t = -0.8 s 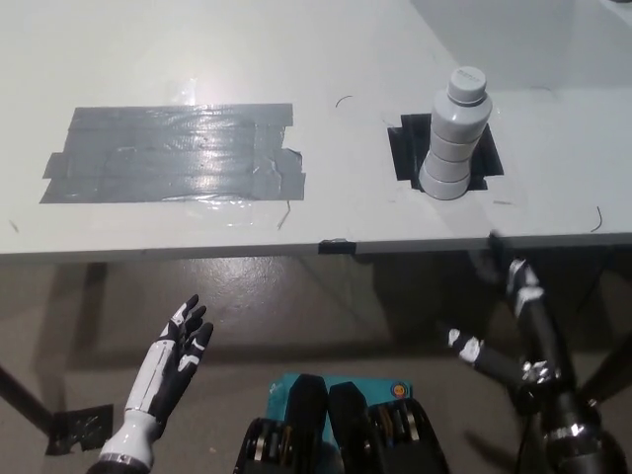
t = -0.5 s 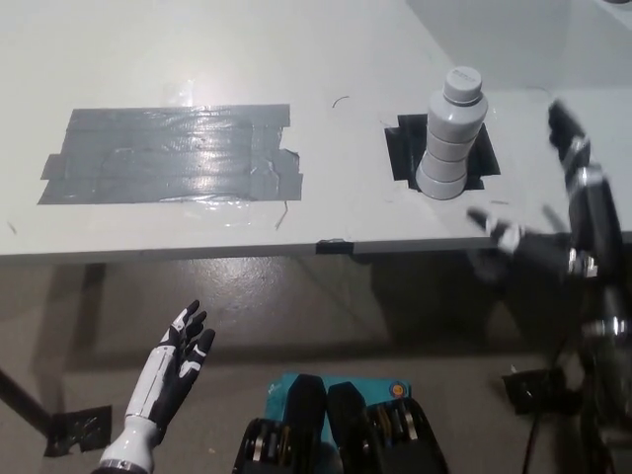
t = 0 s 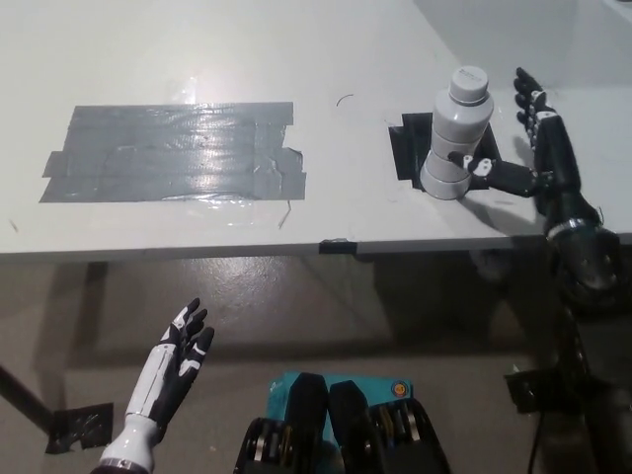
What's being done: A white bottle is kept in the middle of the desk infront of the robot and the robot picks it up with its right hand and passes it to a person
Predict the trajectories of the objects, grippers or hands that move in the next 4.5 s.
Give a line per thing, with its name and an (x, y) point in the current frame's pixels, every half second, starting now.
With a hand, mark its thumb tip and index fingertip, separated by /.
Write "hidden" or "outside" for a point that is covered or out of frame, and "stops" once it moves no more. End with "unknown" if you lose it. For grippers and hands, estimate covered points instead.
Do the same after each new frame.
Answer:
white plastic bottle: (454, 135) (454, 135) (440, 116) (436, 115) (385, 87) (344, 80) (327, 78) hidden hidden hidden
right robot hand: (449, 156)/(519, 69) (425, 164)/(459, 121) (414, 144)/(427, 121) (412, 137)/(423, 118) (361, 110)/(371, 92) (322, 103)/(330, 85) (311, 131)/(334, 87) (313, 122)/(351, 41) (353, 179)/(396, 89) (402, 269)/(445, 184)
human hand: outside outside outside outside outside (332, 20)/(307, 37) (324, 23)/(291, 29) outside outside outside

